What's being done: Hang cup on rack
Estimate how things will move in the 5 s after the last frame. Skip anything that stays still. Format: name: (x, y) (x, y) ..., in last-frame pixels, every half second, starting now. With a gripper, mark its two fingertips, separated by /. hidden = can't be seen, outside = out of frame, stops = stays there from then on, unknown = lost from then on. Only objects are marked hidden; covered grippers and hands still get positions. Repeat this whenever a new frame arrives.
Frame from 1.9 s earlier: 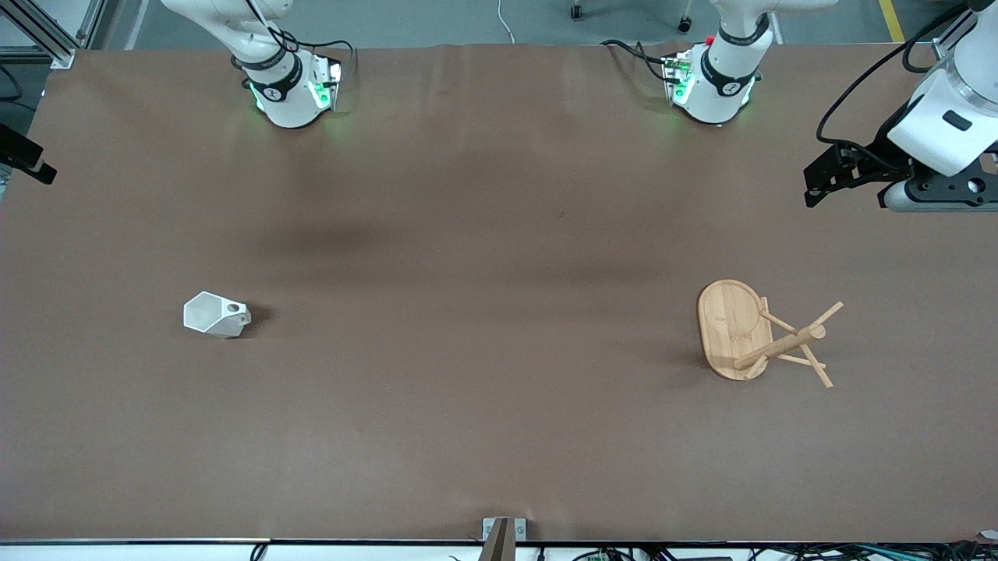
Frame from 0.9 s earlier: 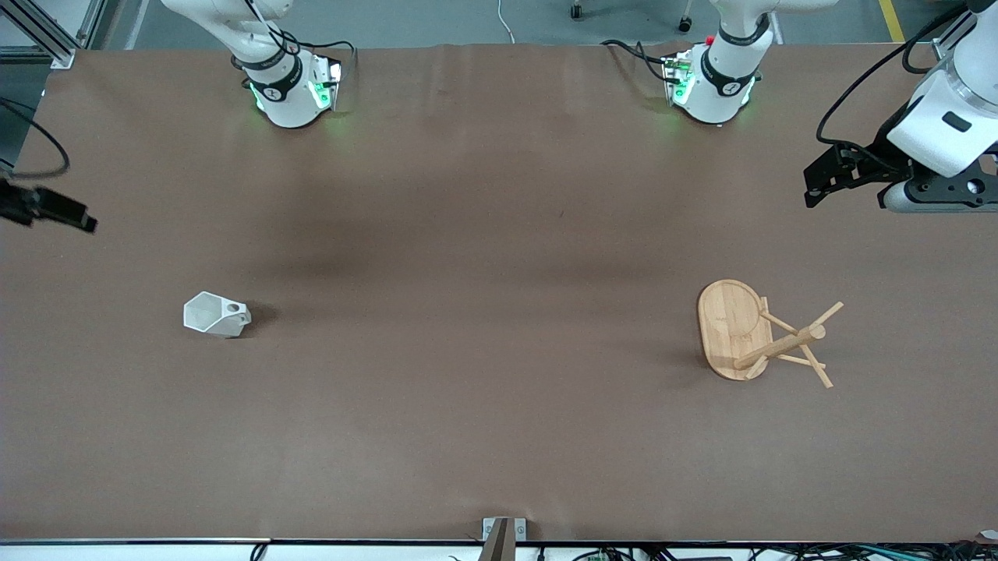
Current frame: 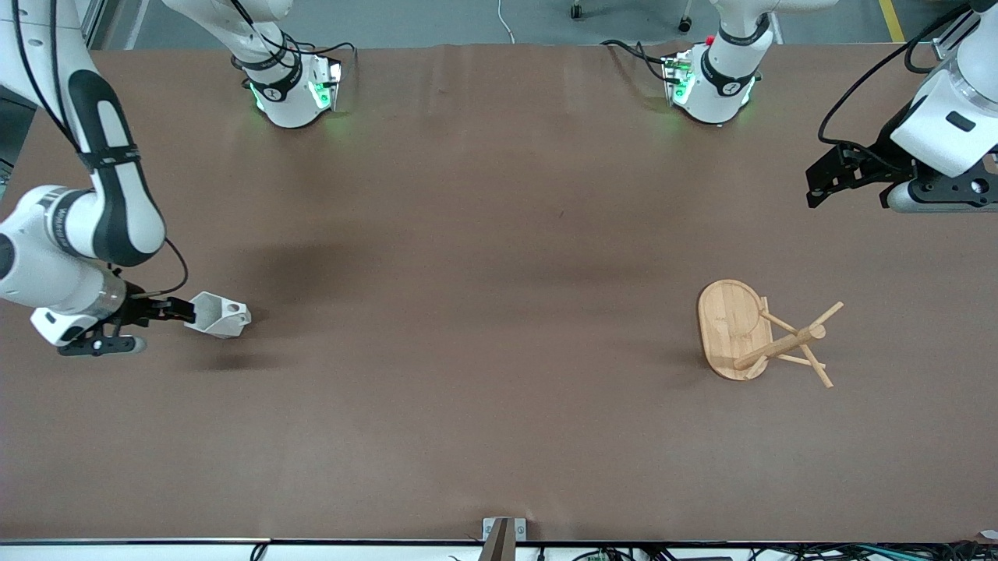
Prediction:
white faceted cup: (215, 315) (215, 315) (216, 316) (215, 311) (280, 291) (394, 262) (497, 233) (537, 206) (538, 204) (538, 204) (543, 193)
robot's left gripper: (812, 202)/(879, 202) (811, 204)/(877, 204) (805, 200)/(872, 201) (802, 196)/(868, 197) (803, 196)/(869, 197) (802, 195)/(869, 198) (761, 173)/(823, 202) (697, 133)/(733, 183) (645, 135)/(666, 188) (593, 133)/(610, 185) (580, 158)/(599, 208)
robot's right gripper: (144, 321)/(188, 318) (168, 322)/(200, 317) (186, 324)/(201, 322) (196, 319)/(198, 318) (235, 298)/(237, 298) (364, 274)/(365, 274) (493, 240)/(494, 239) (524, 213)/(525, 212) (524, 211)/(525, 211) (525, 211)/(526, 210) (531, 199)/(532, 198)

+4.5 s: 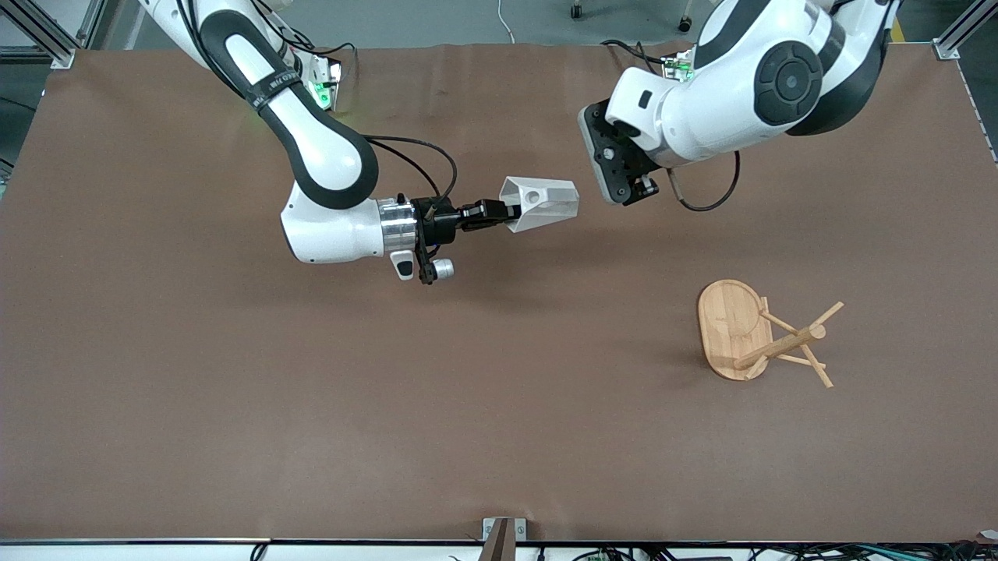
white faceted cup: (538, 204) (543, 192) (547, 182) (547, 181) (549, 181) (549, 179) (552, 181) (602, 213) (668, 257) (708, 296) (715, 315)
robot's left gripper: (591, 134)/(608, 186) (580, 160)/(598, 209) (568, 153)/(586, 202) (569, 145)/(584, 193) (566, 152)/(580, 196) (563, 154)/(577, 193) (567, 153)/(580, 191) (613, 175)/(631, 209) (671, 226)/(700, 251) (707, 268)/(738, 285) (703, 286)/(734, 301)
robot's right gripper: (525, 211)/(526, 210) (532, 197)/(533, 197) (538, 190)/(539, 189) (539, 188)/(540, 187) (539, 190)/(540, 189) (540, 187)/(541, 186) (541, 187)/(543, 185) (500, 224)/(515, 215) (364, 277)/(397, 274) (182, 298)/(228, 303) (61, 219)/(120, 228)

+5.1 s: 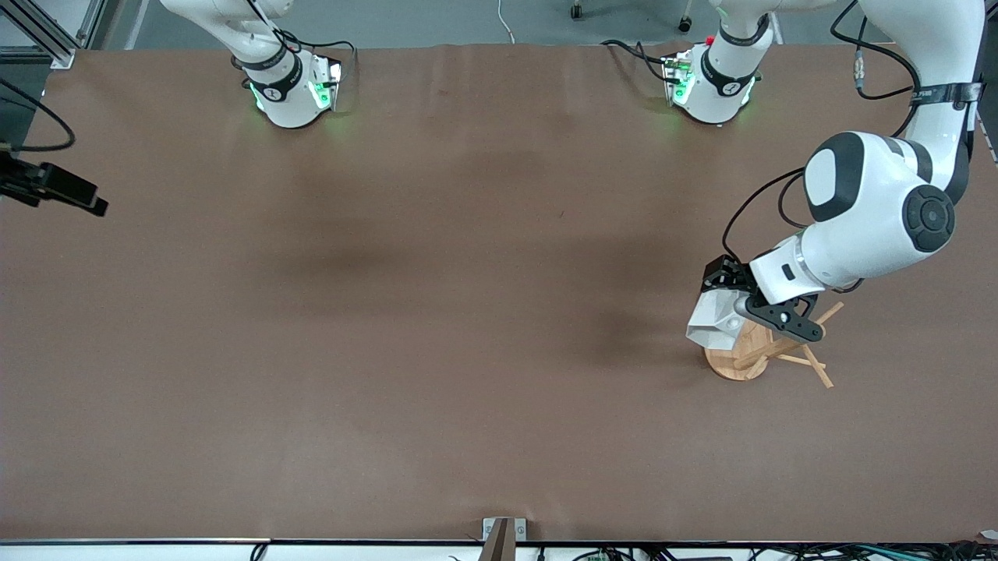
white faceted cup: (716, 318) (750, 324) (756, 321) (770, 312) (772, 325) (763, 343) stops
robot's left gripper: (705, 288)/(737, 303) (735, 293)/(768, 307) (749, 292)/(781, 305) (762, 285)/(794, 298) (772, 270)/(815, 286) (781, 266)/(827, 279) (785, 227)/(842, 232) (822, 181)/(891, 187) (835, 167)/(906, 172) stops
robot's right gripper: (43, 201)/(103, 210) outside/(61, 197) outside/(58, 201) stops

